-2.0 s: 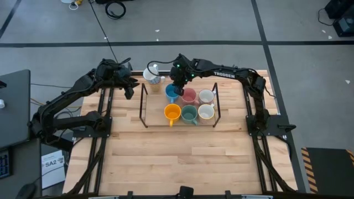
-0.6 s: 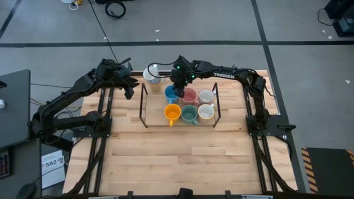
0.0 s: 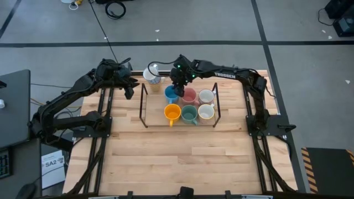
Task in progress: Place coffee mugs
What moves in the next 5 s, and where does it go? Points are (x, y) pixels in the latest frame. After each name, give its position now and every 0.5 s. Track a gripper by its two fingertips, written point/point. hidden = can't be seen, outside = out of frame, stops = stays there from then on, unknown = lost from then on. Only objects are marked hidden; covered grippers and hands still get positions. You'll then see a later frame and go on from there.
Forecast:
robot's left gripper: (138, 81)/(139, 83) (140, 74)/(142, 77) (144, 59)/(146, 62) (144, 58)/(146, 60) (141, 64)/(144, 65) (145, 60)/(147, 62) (148, 59)/(150, 61) (147, 64)/(149, 66) (148, 66)/(149, 69) (149, 68)/(150, 70) (150, 69)/(150, 69)
robot's right gripper: (172, 89)/(172, 84) (178, 71)/(179, 66) (192, 63)/(195, 57) (193, 69)/(195, 64) stops

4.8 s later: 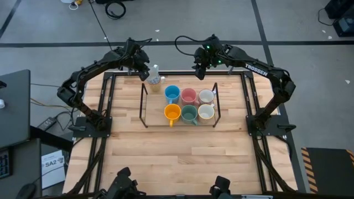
white mug with blue pattern: (153, 75) (153, 72) (156, 86) (156, 96) (156, 105) (156, 112) stops
robot's left gripper: (149, 69)/(150, 69) (150, 63)/(150, 64) (154, 77)/(154, 77) (152, 93)/(152, 94) (153, 103)/(153, 103) (155, 105)/(155, 105) (155, 105)/(155, 106) (155, 104)/(156, 107) (157, 98)/(158, 102) (157, 69)/(158, 74) (152, 64)/(154, 68)

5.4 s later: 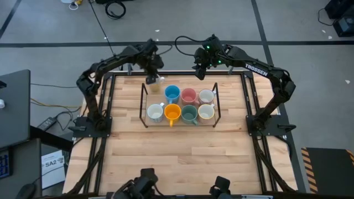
beige mug: (154, 82) (154, 82) (154, 82) (155, 82) (156, 83) (157, 83) (156, 89) (154, 92) (153, 94) stops
robot's left gripper: (158, 73)/(158, 77) (158, 73)/(158, 77) (158, 74)/(158, 77) (157, 75)/(157, 75) (154, 71)/(154, 71) (155, 74)/(155, 74) (156, 81)/(156, 81) (153, 88)/(153, 88) (153, 87)/(153, 88) (153, 86)/(154, 90) (155, 81)/(156, 86)

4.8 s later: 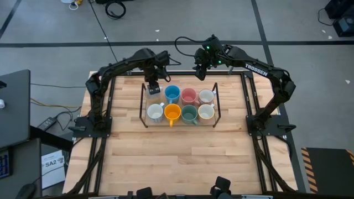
robot's left gripper: (153, 85)/(154, 90) (158, 78)/(158, 82) (145, 81)/(145, 87) (132, 88)/(133, 93) (133, 91)/(135, 96) (134, 92)/(136, 96) (136, 97)/(138, 101) (132, 93)/(135, 97) stops
robot's right gripper: (192, 69)/(194, 64) (193, 69)/(195, 64) (202, 79)/(204, 74) (216, 83)/(218, 77) (221, 87)/(222, 81) (226, 88)/(228, 83) (229, 92)/(229, 86) (229, 93)/(229, 87) (222, 99)/(223, 94) (224, 102)/(223, 97) (222, 109)/(221, 104)

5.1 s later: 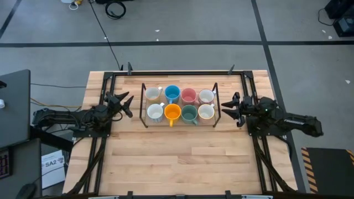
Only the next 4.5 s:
robot's left gripper: (130, 92)/(134, 96) (140, 105)/(141, 109) (141, 113)/(141, 118) (137, 110)/(137, 116) (138, 111)/(138, 117) (138, 111)/(138, 117) stops

